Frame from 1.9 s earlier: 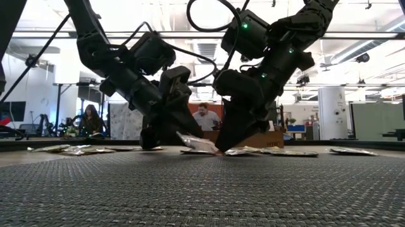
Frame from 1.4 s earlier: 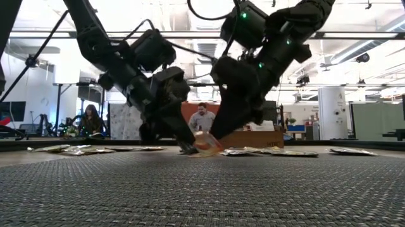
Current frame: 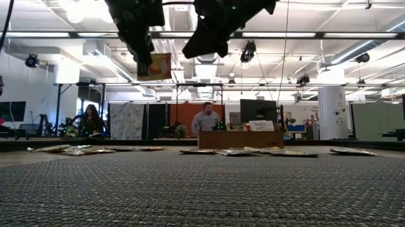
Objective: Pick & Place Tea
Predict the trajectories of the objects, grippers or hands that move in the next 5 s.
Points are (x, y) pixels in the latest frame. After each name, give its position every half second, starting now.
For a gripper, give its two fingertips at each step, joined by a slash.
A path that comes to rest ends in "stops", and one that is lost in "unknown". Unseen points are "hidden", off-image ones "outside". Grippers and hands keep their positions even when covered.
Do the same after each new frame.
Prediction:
orange tea packet: (154, 67) (173, 66) (178, 63) (184, 52) (191, 40) (193, 32) (188, 28) (185, 31) (184, 36) (188, 40) (190, 33)
robot's left gripper: (150, 65)/(150, 65) (167, 64)/(167, 64) (173, 59)/(173, 59) (179, 55)/(178, 54) (163, 43)/(165, 39) (157, 25)/(158, 17) (174, 31)/(175, 23) (185, 30)/(186, 22) (185, 23)/(185, 22) (176, 21)/(176, 21) (157, 31)/(157, 31)
robot's right gripper: (184, 52)/(186, 56) (181, 49)/(185, 54) (185, 53)/(188, 58) (188, 57)/(188, 57) (199, 56)/(199, 56) (197, 28)/(197, 28) (192, 26)/(192, 26) (192, 27)/(192, 27) (191, 32)/(191, 33) (194, 35)/(195, 35) (198, 21)/(198, 21)

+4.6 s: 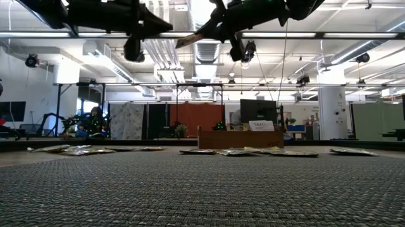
orange tea packet: (189, 40) (190, 31) (190, 21) (190, 21) (190, 24) (193, 31) (198, 45) (204, 60) (209, 63) (213, 66) (214, 68)
robot's left gripper: (173, 27)/(173, 27) (155, 32)/(155, 31) (180, 26)/(178, 16) (182, 32)/(181, 22) (186, 26)/(185, 18) (186, 25)/(186, 25) (188, 44)/(188, 44) (196, 54)/(196, 54) (204, 60)/(204, 60) stops
robot's right gripper: (195, 35)/(195, 35) (198, 19)/(198, 19) (199, 18)/(199, 18) (198, 18)/(198, 18) (198, 22)/(198, 22) (197, 27)/(197, 28) (208, 29)/(214, 37) (222, 38)/(225, 46) (218, 47)/(218, 51) (214, 56)/(214, 58) (215, 58)/(215, 58)

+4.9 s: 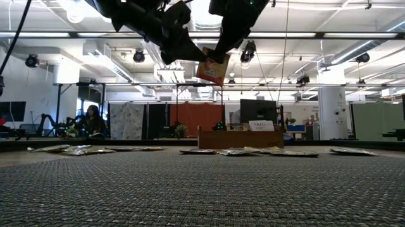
orange tea packet: (213, 66) (224, 85) (237, 114) (238, 127) (239, 132) (239, 133) (239, 134) (239, 134) hidden hidden hidden
orange tea packet: (198, 152) (198, 152) (198, 152) (198, 152) (198, 152) (198, 152) (198, 152) (198, 152) (201, 152) (205, 152) (210, 153)
shiny foil tea packet: (237, 152) (237, 152) (237, 152) (237, 152) (237, 152) (237, 152) (237, 152) (237, 152) (240, 152) (245, 153) (250, 154)
yellowish foil tea packet: (293, 153) (293, 153) (293, 153) (293, 153) (293, 153) (293, 153) (293, 153) (293, 153) (297, 154) (305, 154) (312, 155)
shiny foil tea packet: (353, 152) (353, 152) (353, 152) (353, 152) (353, 152) (353, 152) (353, 152) (353, 152) (359, 152) (369, 153) (380, 153)
robot's left gripper: (205, 58)/(205, 58) (197, 69)/(200, 66) (194, 72)/(198, 68) (188, 74)/(192, 70) (188, 74)/(192, 70) (179, 84)/(184, 81) (162, 114)/(163, 113) (175, 130)/(173, 133) (195, 149)/(192, 153) (191, 154)/(187, 157) (189, 156)/(187, 156)
robot's right gripper: (214, 58)/(214, 58) (226, 72)/(226, 72) (235, 109)/(235, 109) (238, 121)/(238, 121) (238, 123)/(237, 123) (237, 110)/(237, 108) (229, 96)/(228, 99) (219, 118)/(217, 117) (225, 135)/(223, 132) (236, 150)/(234, 146) (235, 152)/(234, 149)

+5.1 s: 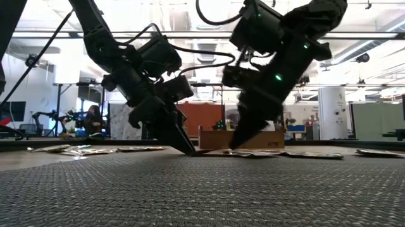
orange tea packet: (211, 153) (208, 147) (209, 149) (210, 151) (210, 152) (209, 152) (208, 151) (207, 141) (204, 125) (197, 69) (190, 46)
shiny foil tea packet: (251, 154) (251, 154) (251, 154) (245, 153) (240, 153) stops
shiny foil tea packet: (382, 153) (382, 153) (382, 153) (380, 153) (379, 153) (379, 153) (379, 153) (377, 153) (372, 153) stops
robot's left gripper: (189, 156)/(187, 156) (189, 156)/(187, 157) (189, 156)/(187, 157) (184, 160)/(182, 161) (187, 158)/(185, 158) (187, 158)/(185, 158) (187, 158)/(185, 158) (187, 158)/(185, 158) (177, 122)/(179, 120) (166, 58)/(168, 50) (178, 51)/(178, 43)
robot's right gripper: (231, 148)/(232, 147) (218, 143)/(225, 147) (218, 146)/(226, 151) (215, 142)/(227, 150) (209, 143)/(221, 152) (219, 145)/(226, 149) (210, 145)/(223, 155) (213, 146)/(215, 148) (211, 124)/(211, 124) (204, 60)/(204, 60) (197, 42)/(197, 42)

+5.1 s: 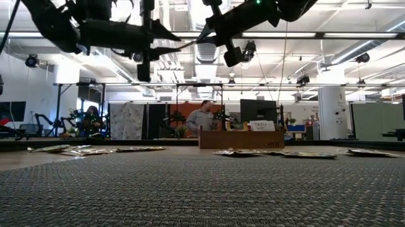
orange tea packet: (189, 44) (189, 42) (189, 41) (189, 39) (189, 38) (188, 38) (200, 52) (213, 65) (229, 85) (236, 111) (229, 95)
wooden tea box: (242, 138) (242, 138) (242, 138) (242, 138) (242, 138) (242, 138) (242, 138) (242, 138) (242, 138) (242, 138) (234, 138)
robot's left gripper: (181, 48)/(181, 40) (179, 43)/(180, 35) (179, 47)/(179, 39) (183, 44)/(183, 35) (190, 42)/(190, 33) (189, 38)/(190, 37) (191, 44)/(191, 44) (206, 52)/(206, 52) (225, 84)/(225, 84) (231, 108)/(231, 108) (221, 97)/(221, 97)
robot's right gripper: (197, 42)/(197, 42) (197, 42)/(197, 42) (197, 38)/(197, 38) (196, 38)/(196, 38) (196, 37)/(196, 37) (197, 41)/(197, 41) (208, 49)/(211, 52) (257, 65)/(263, 67) (289, 65)/(293, 66) (291, 66)/(295, 67) (284, 61)/(287, 62)

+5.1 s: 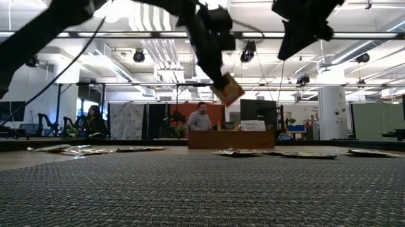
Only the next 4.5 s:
orange tea packet: (227, 90) (226, 78) (224, 67) (223, 57) (221, 53) (220, 52) (219, 49) (219, 48) (217, 60) (229, 92)
robot's left gripper: (221, 86)/(221, 86) (209, 59)/(209, 59) (215, 58)/(215, 58) (216, 55)/(216, 55) (215, 48)/(214, 47) (205, 56)/(204, 54) (205, 49)/(205, 47) (208, 51)/(208, 51) (206, 56)/(206, 56) (220, 89)/(220, 89)
robot's right gripper: (279, 59)/(282, 60) (244, 43)/(246, 44) (231, 46)/(233, 50) (229, 53)/(230, 54) (230, 54)/(230, 54) (227, 51)/(227, 51) (227, 52)/(227, 52) (225, 50)/(225, 50) (236, 51)/(237, 52) (259, 47)/(264, 50)

